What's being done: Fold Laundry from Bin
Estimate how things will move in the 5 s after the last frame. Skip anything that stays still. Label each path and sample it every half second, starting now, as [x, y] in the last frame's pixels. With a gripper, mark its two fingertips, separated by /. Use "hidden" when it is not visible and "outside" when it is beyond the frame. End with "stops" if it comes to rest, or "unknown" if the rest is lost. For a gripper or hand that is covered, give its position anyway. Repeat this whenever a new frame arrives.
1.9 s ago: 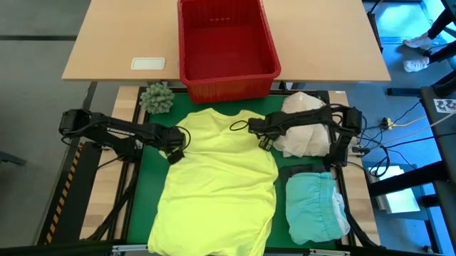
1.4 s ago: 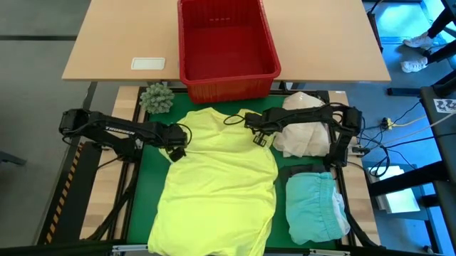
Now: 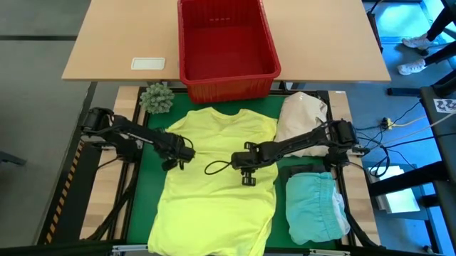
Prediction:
robot's left gripper: [163, 147]/[163, 150] [175, 131]/[176, 134] [193, 119]/[194, 122] [184, 116]/[185, 118] [183, 113]/[184, 115] [195, 141]/[195, 144] [202, 150]/[203, 153] stops
robot's right gripper: [243, 167]/[243, 167] [245, 161]/[245, 161] [250, 126]/[250, 126] [258, 116]/[258, 116] [255, 118]/[255, 118] [266, 143]/[266, 143] [273, 139]/[274, 133] [281, 143]/[282, 135] [268, 141]/[270, 132] [270, 130]/[272, 123] [266, 123]/[266, 122]

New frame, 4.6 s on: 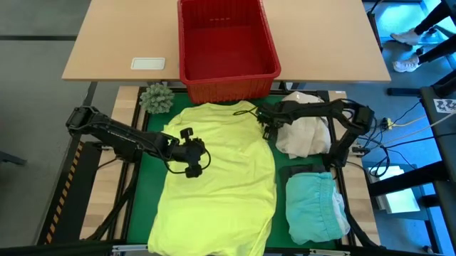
neon yellow t-shirt: [214, 181] [214, 181] [214, 181] [214, 181] [214, 181] [216, 181] [222, 181] stops
robot's left gripper: [204, 150]/[205, 153] [206, 150]/[206, 153] [186, 144]/[187, 146] [184, 143]/[185, 145] [184, 143]/[186, 145] [185, 141]/[186, 143] [184, 140]/[186, 143] [179, 136]/[180, 138] [179, 134]/[179, 134] [177, 131]/[177, 131] [183, 134]/[184, 135]
robot's right gripper: [269, 130]/[272, 123] [266, 122]/[266, 121] [262, 117]/[262, 117] [269, 121]/[271, 117] [249, 157]/[249, 153] [258, 166]/[258, 166] [276, 164]/[276, 164] [243, 163]/[243, 163] [242, 163]/[242, 163] [243, 167]/[243, 167] [243, 168]/[243, 168]

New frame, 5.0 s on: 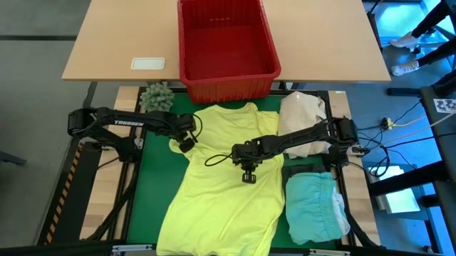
robot's left gripper: [183, 134]/[184, 135] [176, 126]/[179, 130] [176, 131]/[180, 135] [174, 128]/[177, 131] [164, 125]/[167, 127] [172, 124]/[175, 126] [168, 126]/[170, 128] [167, 124]/[168, 125] [173, 126]/[174, 128] [164, 126]/[165, 127] [157, 125]/[158, 127]
robot's right gripper: [243, 168]/[243, 168] [244, 169]/[244, 169] [243, 169]/[243, 169] [243, 169]/[243, 169] [254, 169]/[254, 169] [253, 169]/[253, 169] [252, 169]/[252, 169] [258, 171]/[258, 170] [255, 170]/[255, 170] [265, 174]/[265, 174] [271, 181]/[271, 181]

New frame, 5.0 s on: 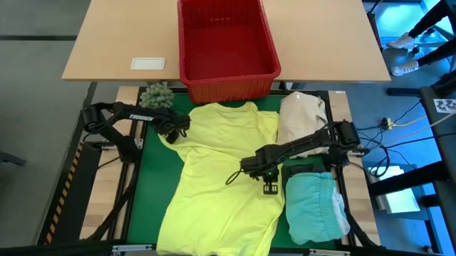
robot's left gripper: [157, 125]/[158, 127] [170, 134]/[171, 136] [167, 142]/[168, 146] [163, 144]/[166, 148] [162, 167]/[165, 171] [169, 155]/[172, 159] [157, 152]/[160, 156] [167, 149]/[169, 153] [165, 146]/[170, 150] [160, 144]/[164, 148] [162, 146]/[167, 151]
robot's right gripper: [271, 181]/[271, 181] [269, 180]/[269, 180] [266, 181]/[266, 180] [265, 181]/[265, 181] stops

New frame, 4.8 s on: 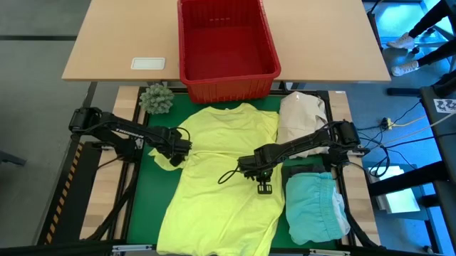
robot's left gripper: [164, 147]/[169, 151] [162, 146]/[165, 150] [162, 145]/[163, 146] [165, 132]/[165, 132] [163, 125]/[163, 125] [162, 121]/[166, 126] [165, 146]/[169, 152] [152, 158]/[157, 163] [161, 147]/[166, 152] [175, 131]/[180, 137] [179, 122]/[183, 127]
robot's right gripper: [262, 181]/[262, 181] [262, 181]/[262, 181] [261, 181]/[261, 181] [260, 181]/[260, 181] [260, 181]/[260, 181] [260, 181]/[260, 181] [260, 181]/[260, 181] [261, 182]/[261, 181] [261, 183]/[261, 183] [246, 181]/[246, 181] [229, 188]/[229, 188]

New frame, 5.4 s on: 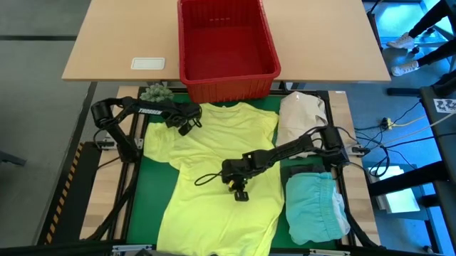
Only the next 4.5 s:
robot's left gripper: [173, 113]/[177, 118] [177, 107]/[182, 112] [184, 137]/[187, 144] [183, 174]/[186, 182] [179, 193]/[181, 200] [170, 208]/[172, 216] [151, 190]/[154, 198] [180, 196]/[182, 205] [216, 213]/[214, 222] [228, 202]/[226, 211]
robot's right gripper: [231, 192]/[231, 192] [233, 196]/[233, 196] [229, 179]/[229, 179] [222, 156]/[222, 156] [224, 130]/[224, 129] [231, 125]/[231, 125] [232, 117]/[232, 117] [255, 132]/[255, 132] [265, 143]/[265, 143] [277, 140]/[277, 140]

